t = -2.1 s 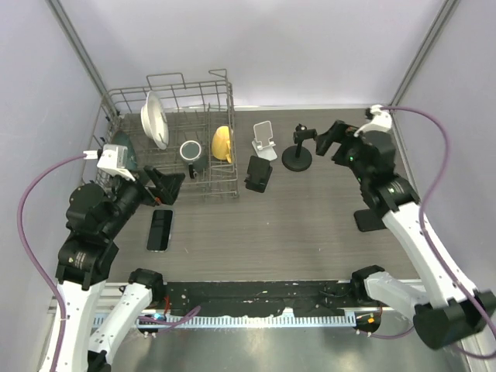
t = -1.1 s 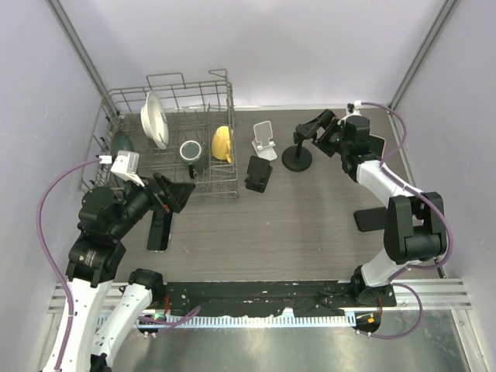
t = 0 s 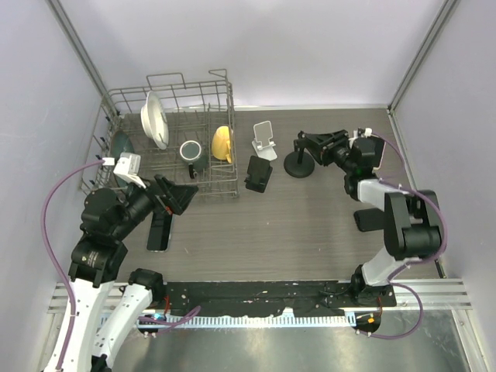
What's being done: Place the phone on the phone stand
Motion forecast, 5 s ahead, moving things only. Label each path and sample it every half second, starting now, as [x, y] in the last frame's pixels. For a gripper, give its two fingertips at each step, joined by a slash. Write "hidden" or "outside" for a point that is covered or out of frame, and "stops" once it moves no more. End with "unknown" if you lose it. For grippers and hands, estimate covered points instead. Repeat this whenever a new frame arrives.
black phone stand with round base: [300, 157] [298, 192] [273, 225] stops
black phone with light blue edge: [160, 230] [160, 230] [160, 230] [160, 230] [160, 230] [160, 230] [160, 230] [163, 231] [176, 235] [196, 241] [208, 244]
robot's left gripper: [174, 182]/[197, 185] [177, 190]/[199, 188] [155, 222]/[174, 202] [147, 234]/[162, 209] [136, 235]/[149, 207] [125, 234]/[127, 219] [134, 230]/[134, 230] [142, 230]/[142, 230] [168, 233]/[168, 233] [181, 244]/[181, 243] [193, 250]/[193, 250]
robot's right gripper: [305, 136]/[306, 144] [299, 178]/[301, 182] [275, 207]/[276, 212] [277, 207]/[283, 212] [280, 207]/[291, 208] [286, 202]/[301, 196] [289, 203]/[304, 196] [285, 203]/[300, 196] [279, 199]/[293, 193] [242, 231]/[256, 218] [217, 250]/[235, 236]

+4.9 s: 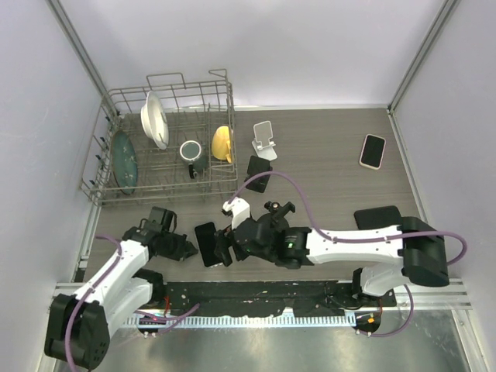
black phone with light blue edge: [208, 244] [208, 244] [208, 244] [208, 244] [208, 244] [209, 244] [218, 244] [223, 226] [232, 208] [236, 206] [237, 207]
robot's left gripper: [194, 251]/[194, 250] [169, 221]/[175, 205] [137, 202]/[156, 187] [145, 198]/[167, 191] [146, 198]/[169, 192] [146, 197]/[170, 191] [152, 195]/[176, 189] [167, 194]/[187, 188] [209, 197]/[220, 194] [233, 209]/[240, 209] [235, 208]/[241, 208]
robot's right gripper: [217, 251]/[235, 237] [210, 252]/[230, 238] [199, 248]/[222, 237] [198, 248]/[220, 237] [199, 245]/[221, 236] [198, 246]/[219, 238] [213, 248]/[233, 236] [205, 225]/[226, 211] [220, 218]/[240, 201] [224, 217]/[244, 199] [226, 219]/[246, 200]

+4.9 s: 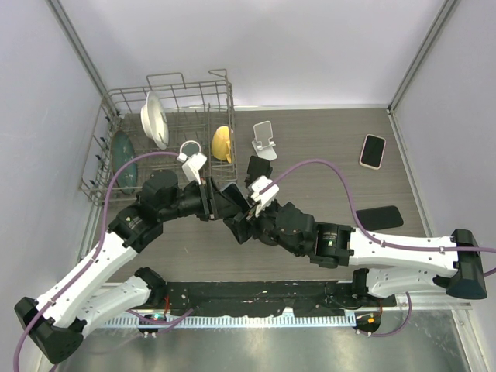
black phone with light blue edge: [237, 207] [238, 209] [238, 211] [236, 215] [233, 214] [241, 226] [245, 232] [264, 202] [272, 193] [271, 192] [266, 200]
robot's left gripper: [236, 208]/[241, 208] [236, 208]/[239, 208] [235, 209]/[237, 209] [232, 211]/[234, 211] [228, 207]/[230, 207] [240, 219]/[242, 220] [245, 222]/[246, 225] [237, 203]/[241, 215] [258, 215]/[258, 219] [261, 217]/[261, 219] [254, 225]/[254, 226]
robot's right gripper: [226, 218]/[246, 200] [226, 221]/[246, 202] [226, 222]/[245, 203] [224, 228]/[243, 208] [233, 238]/[251, 217] [246, 236]/[257, 218] [242, 246]/[242, 244] [253, 217]/[254, 215] [257, 202]/[258, 201] [256, 203]/[257, 201] [259, 210]/[268, 196]

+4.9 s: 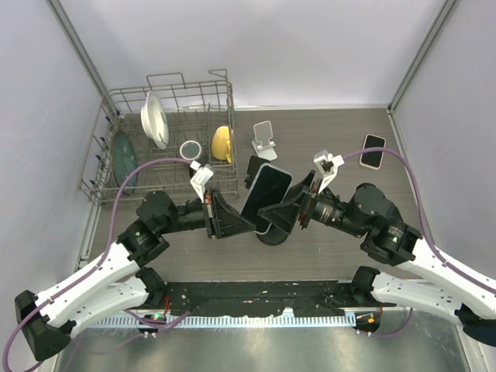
black phone with light blue edge: [266, 198] [263, 213] [262, 218] [261, 219] [261, 216] [262, 215] [268, 212] [328, 190] [346, 187] [339, 192] [316, 204]
robot's left gripper: [254, 224]/[254, 225] [250, 237]/[250, 238] [248, 241]/[248, 243] [248, 242]/[248, 244] [248, 238]/[248, 240] [248, 237]/[248, 239] [247, 229]/[249, 237] [247, 220]/[262, 228] [258, 221]/[277, 227] [267, 217]/[282, 223] [263, 217]/[270, 220]
robot's right gripper: [258, 210]/[268, 196] [266, 199]/[274, 187] [265, 209]/[265, 203] [264, 210]/[263, 205] [263, 204]/[263, 202] [263, 198]/[262, 195] [263, 195]/[263, 194] [343, 169]/[346, 169] [355, 173]/[359, 173] [343, 178]/[347, 178] [315, 189]/[318, 188]

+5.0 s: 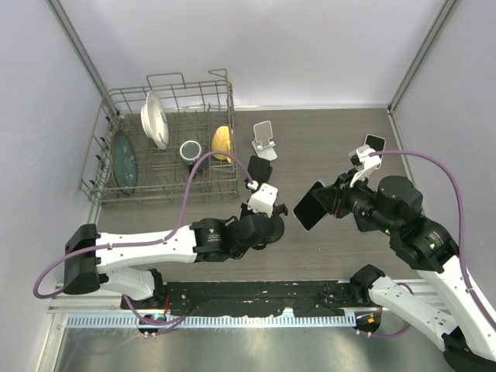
black phone stand with round base: [269, 224] [257, 229] [257, 228] [257, 228] [257, 228] [256, 228] [256, 228] [256, 228] [259, 229] [260, 230] [263, 230]
black phone with light blue edge: [314, 205] [303, 218] [301, 220] [300, 218] [298, 216] [296, 217] [295, 218] [294, 219] [285, 226] [255, 236] [248, 231]
robot's left gripper: [261, 217]/[268, 220] [244, 220]/[248, 224] [238, 214]/[248, 222] [239, 215]/[247, 220] [240, 215]/[247, 219] [238, 213]/[247, 219] [239, 213]/[244, 216] [240, 213]/[245, 216] [245, 216]/[245, 217] [249, 215]/[250, 215] [252, 216]/[252, 216]
robot's right gripper: [314, 190]/[317, 189] [300, 203]/[302, 201] [298, 206]/[300, 203] [297, 203]/[299, 201] [294, 202]/[296, 200] [291, 202]/[293, 200] [290, 204]/[292, 202] [289, 205]/[291, 203] [278, 218]/[279, 215] [246, 239]/[245, 236] [239, 234]/[238, 231]

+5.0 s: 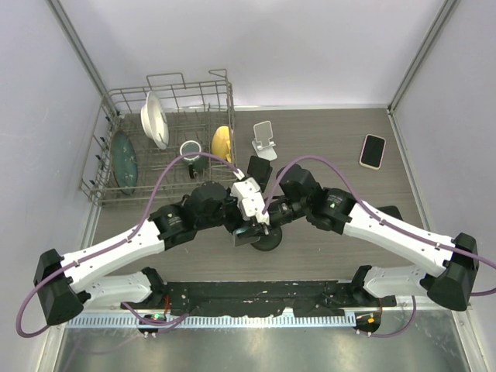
black phone stand with round base: [263, 230] [264, 234] [263, 236] [261, 234] [256, 235] [251, 237] [254, 234] [265, 230] [269, 231] stops
black phone with light blue edge: [248, 231] [248, 232] [250, 230] [251, 228] [251, 231] [245, 232] [247, 228] [258, 223] [263, 222] [267, 222] [268, 223]
robot's left gripper: [252, 216]/[253, 217] [253, 219]/[253, 220] [253, 220]/[254, 221] [244, 212]/[245, 213] [238, 217]/[239, 217] [231, 219]/[232, 219] [195, 215]/[212, 217] [203, 217]/[226, 224] [231, 213]/[256, 231] [250, 200]/[272, 221] [258, 205]/[276, 228]
robot's right gripper: [239, 234]/[237, 231] [240, 235]/[239, 231] [243, 231]/[242, 227] [244, 223]/[244, 219] [250, 219]/[253, 217] [244, 218]/[247, 216] [247, 211]/[250, 208] [258, 209]/[264, 206] [268, 217]/[285, 205] [294, 210]/[310, 197] [294, 212]/[310, 198]

